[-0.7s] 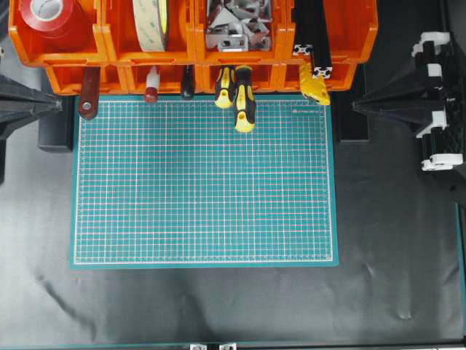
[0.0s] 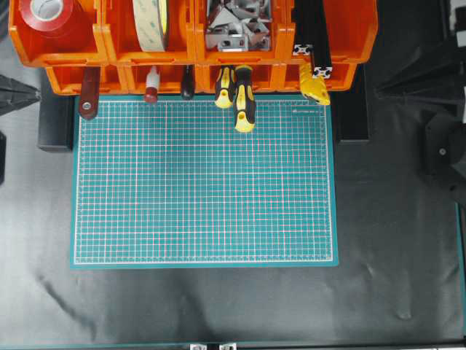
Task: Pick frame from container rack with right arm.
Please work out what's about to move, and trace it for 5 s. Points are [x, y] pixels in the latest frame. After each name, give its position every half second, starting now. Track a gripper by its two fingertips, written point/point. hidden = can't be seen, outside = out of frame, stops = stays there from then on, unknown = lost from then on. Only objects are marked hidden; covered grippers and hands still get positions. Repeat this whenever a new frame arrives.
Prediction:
black aluminum extrusion frame: [318, 34] [318, 34] [318, 34] [318, 34] [318, 34] [318, 33] [320, 32] [343, 61] [295, 178] [250, 212] [226, 199]
robot's left gripper: [22, 79]/[21, 85] [22, 80]/[22, 86] [23, 77]/[23, 83] [24, 76]/[24, 83] [25, 77]/[24, 83] [24, 76]/[24, 83] [20, 75]/[20, 82] [19, 75]/[19, 82] outside outside outside
robot's right gripper: [382, 92]/[381, 81] [363, 98]/[363, 86] [363, 83]/[367, 73] [330, 124]/[342, 71] [315, 90]/[328, 37] [310, 87]/[318, 46] [318, 81]/[323, 59] [347, 106]/[358, 87] [297, 249]/[296, 241] [270, 255]/[260, 249] [228, 215]/[217, 206]

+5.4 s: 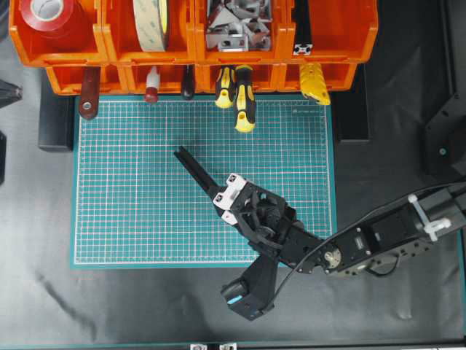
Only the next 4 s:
black aluminum extrusion frame: [209, 185] [210, 191] [213, 193] stops
robot's right gripper: [222, 207]/[210, 198] [227, 218]/[215, 207] [243, 242]/[215, 211] [251, 261]/[227, 222] [259, 233]/[253, 175] [321, 191]/[313, 128] [381, 154]/[374, 92] [393, 143]/[388, 84] [400, 138]/[395, 80]

